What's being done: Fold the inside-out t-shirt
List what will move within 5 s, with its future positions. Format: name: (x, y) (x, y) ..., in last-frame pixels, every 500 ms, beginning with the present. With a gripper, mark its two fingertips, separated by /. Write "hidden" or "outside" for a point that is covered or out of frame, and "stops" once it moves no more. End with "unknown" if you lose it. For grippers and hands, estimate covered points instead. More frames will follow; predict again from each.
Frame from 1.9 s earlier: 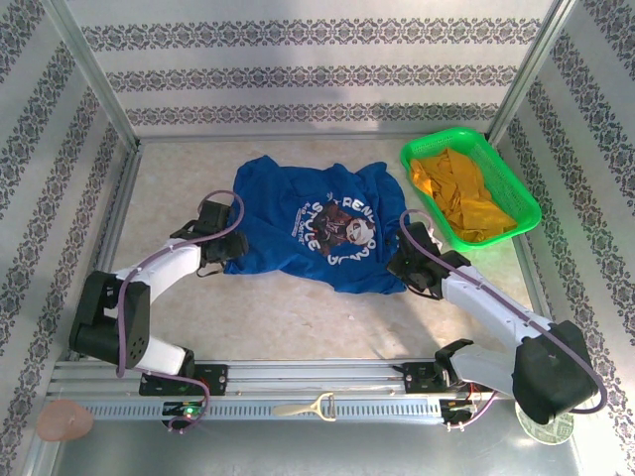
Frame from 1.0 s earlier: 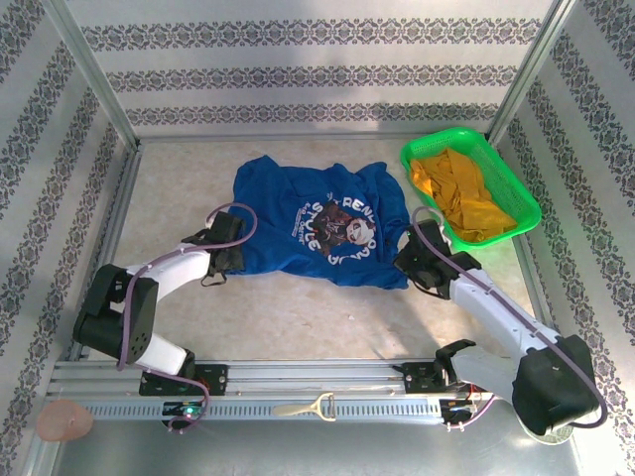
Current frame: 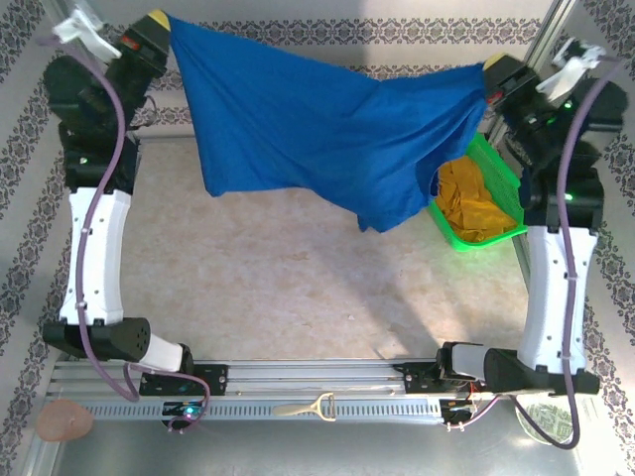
blue t-shirt: (325, 131) (327, 144) (326, 198) (323, 212) (321, 207) (321, 207) (321, 207) (319, 207) (316, 208) (316, 208) (323, 217)
robot's left gripper: (159, 16)/(160, 16) outside (216, 122)/(216, 121) (216, 112)/(231, 101) (206, 191)/(226, 176) (209, 257)/(224, 242) (214, 258)/(224, 249) (213, 230)/(214, 230) (205, 237)/(205, 237) (205, 239)/(205, 238) (204, 260)/(210, 257)
robot's right gripper: (493, 59)/(494, 60) (556, 9)/(556, 10) (406, 112)/(407, 112) (386, 88)/(407, 100) (374, 197)/(396, 207) (367, 296)/(391, 304) (369, 296)/(394, 304) (395, 269)/(416, 284) (375, 301)/(400, 310) (362, 307)/(381, 313) (408, 308)/(408, 308)

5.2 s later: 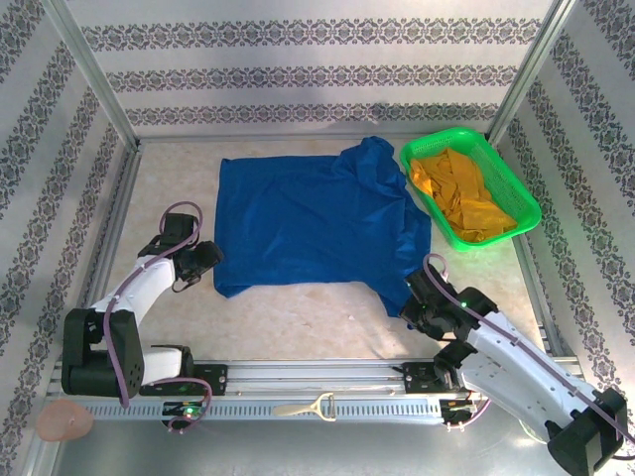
blue t-shirt: (325, 221) (325, 221) (325, 221) (325, 221) (325, 221) (312, 212) (313, 208) (316, 209) (316, 209) (327, 198) (327, 165)
robot's left gripper: (200, 268)/(216, 257) (205, 275)/(219, 265) (207, 283)/(219, 275) (210, 277)/(223, 268) (211, 284)/(223, 276) (213, 216)/(213, 216) (216, 236)/(229, 228) (239, 283)/(257, 277) (247, 291)/(260, 289) (248, 217)/(248, 216) (187, 61)/(187, 61)
robot's right gripper: (411, 317)/(412, 317) (408, 315)/(408, 315) (407, 314)/(408, 315) (407, 314)/(408, 314) (407, 314)/(408, 314) (408, 252)/(408, 253) (401, 220)/(401, 220) (403, 256)/(404, 257) (405, 256)/(405, 256) (416, 216)/(417, 217) (486, 72)/(486, 72)

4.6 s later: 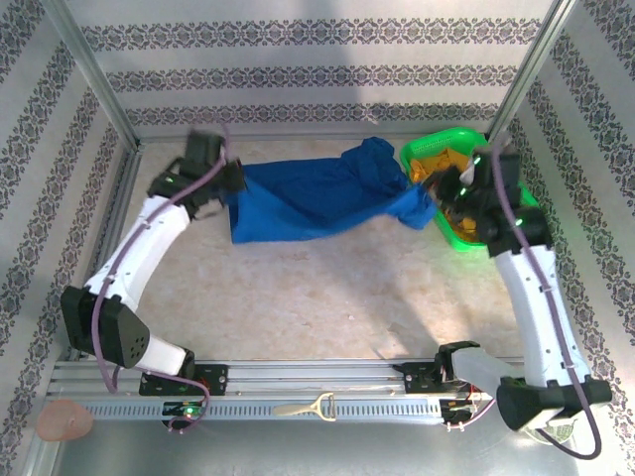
blue t-shirt: (329, 195) (326, 157) (322, 119) (304, 119) (303, 92) (303, 121) (310, 217) (310, 236) (308, 237) stops
robot's left gripper: (238, 179)/(238, 179) (177, 49)/(178, 49) outside (175, 51)/(175, 51) outside (200, 188)/(200, 188) (203, 248)/(203, 248) (198, 262)/(198, 262) (186, 278)/(186, 278) (172, 273)/(186, 257) (202, 239)/(215, 223)
robot's right gripper: (426, 183)/(427, 184) (491, 61)/(492, 62) (546, 5)/(546, 6) (442, 12)/(442, 12) outside (390, 238)/(390, 239) (401, 298)/(402, 298) (402, 297)/(403, 298) (396, 304)/(409, 316) (406, 260)/(420, 273) (395, 230)/(413, 242)

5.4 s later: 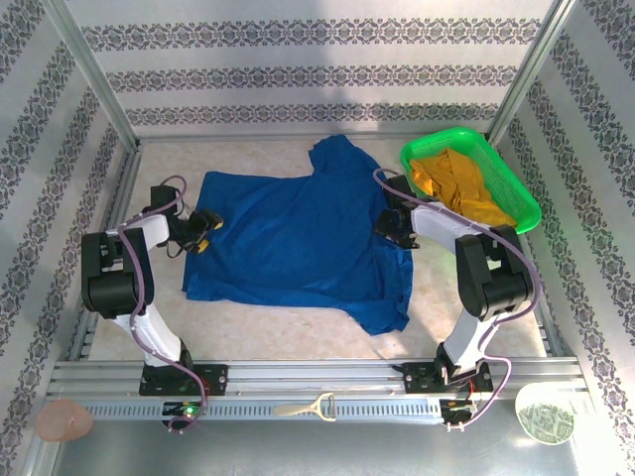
blue t-shirt: (306, 240) (304, 239) (303, 239) (299, 244) (298, 246) (298, 245) (300, 244) (301, 244) (301, 244) (301, 244) (302, 253)
green plastic basket: (470, 188) (470, 188) (474, 186) (481, 183) stops
mustard yellow garment: (460, 194) (460, 194) (465, 193) (472, 190) stops
robot's left gripper: (208, 242)/(220, 226) (203, 241)/(216, 224) (200, 244)/(213, 227) (197, 256)/(210, 239) (191, 213)/(204, 195) (201, 216)/(214, 199) stops
robot's right gripper: (382, 231)/(398, 240) (410, 227)/(418, 232) (400, 190)/(408, 195) (411, 160)/(417, 165) (379, 187)/(396, 196) (366, 222)/(380, 227) (398, 224)/(399, 225) (409, 234)/(422, 244) (406, 279)/(416, 287) (405, 285)/(405, 286) (418, 303)/(426, 315)

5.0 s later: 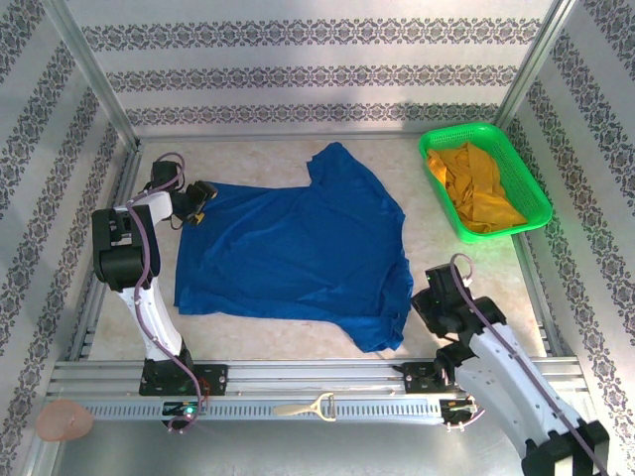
blue t-shirt: (302, 253) (302, 253) (302, 253) (302, 253) (302, 252) (303, 252) (303, 247) (304, 241) (303, 236) stops
robot's left gripper: (202, 214)/(213, 196) (186, 207)/(201, 187) (185, 284)/(201, 262) (179, 310)/(196, 287) (182, 305)/(188, 297) (183, 298)/(183, 297) (180, 292)/(180, 292) (173, 274)/(173, 274) (174, 268)/(174, 268) (179, 250)/(180, 249) (179, 225)/(194, 210)
robot's right gripper: (418, 303)/(425, 315) (396, 294)/(415, 305) (388, 315)/(404, 321) (387, 314)/(397, 317) (383, 313)/(398, 320) (384, 316)/(396, 321) (393, 318)/(396, 319) (408, 291)/(409, 292) (414, 270)/(415, 270) (398, 237)/(399, 237) (395, 237)/(414, 246)

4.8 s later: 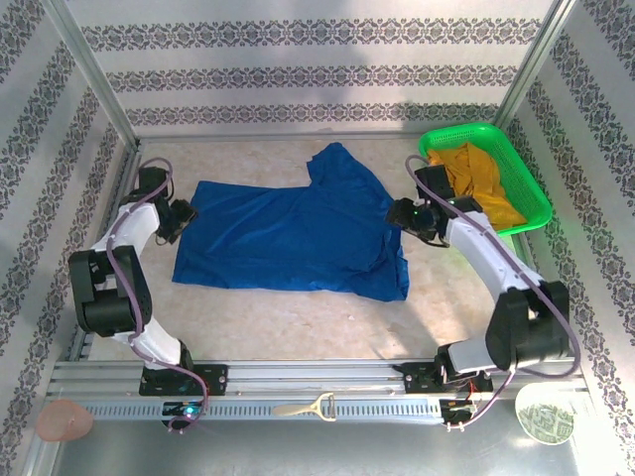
blue t-shirt: (301, 234) (301, 234) (306, 240) (311, 246) (314, 250) stops
robot's left gripper: (180, 232)/(193, 218) (195, 273)/(209, 255) (201, 268)/(214, 250) (194, 285)/(209, 265) (184, 263)/(205, 236) (190, 251)/(213, 225) (191, 249)/(213, 224) (192, 248)/(214, 223) (212, 250)/(235, 227) (222, 272)/(246, 249) (205, 277)/(232, 255)
robot's right gripper: (392, 218)/(410, 227) (389, 281)/(408, 290) (396, 287)/(396, 288) (422, 299)/(423, 300) (405, 273)/(420, 284) (383, 274)/(398, 285) (386, 277)/(386, 278) (370, 242)/(380, 250) (398, 233)/(413, 244) (414, 305)/(419, 310) (421, 299)/(431, 311)

